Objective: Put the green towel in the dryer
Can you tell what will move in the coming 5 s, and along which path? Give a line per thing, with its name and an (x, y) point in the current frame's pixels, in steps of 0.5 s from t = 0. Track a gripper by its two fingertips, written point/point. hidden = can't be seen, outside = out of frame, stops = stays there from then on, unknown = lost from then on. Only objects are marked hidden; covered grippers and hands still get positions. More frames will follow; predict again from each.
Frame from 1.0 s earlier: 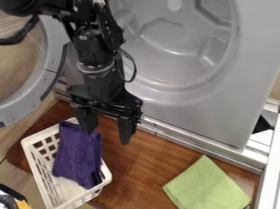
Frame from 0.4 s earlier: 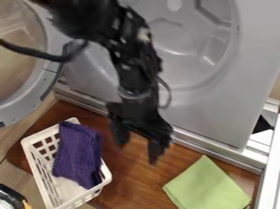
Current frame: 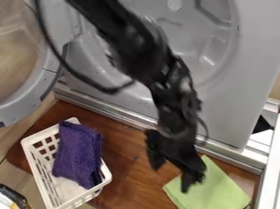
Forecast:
green towel: (206, 192) (208, 192) (210, 190) (198, 175) (186, 160) (172, 138) (154, 89) (164, 76) (170, 71) (167, 73) (166, 74)
black robot gripper: (156, 169)/(184, 192) (176, 188)/(202, 206) (185, 191)/(197, 201) (175, 171)/(185, 179) (164, 152)/(172, 158) (152, 127)/(159, 132) (135, 86)/(142, 90) (144, 70)/(151, 74) (148, 65)/(158, 69) (143, 66)/(162, 73) (140, 62)/(161, 73)

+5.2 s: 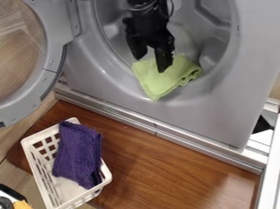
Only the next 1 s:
black robot gripper: (139, 59)/(161, 72) (132, 88)/(154, 105) (125, 111)/(146, 131)

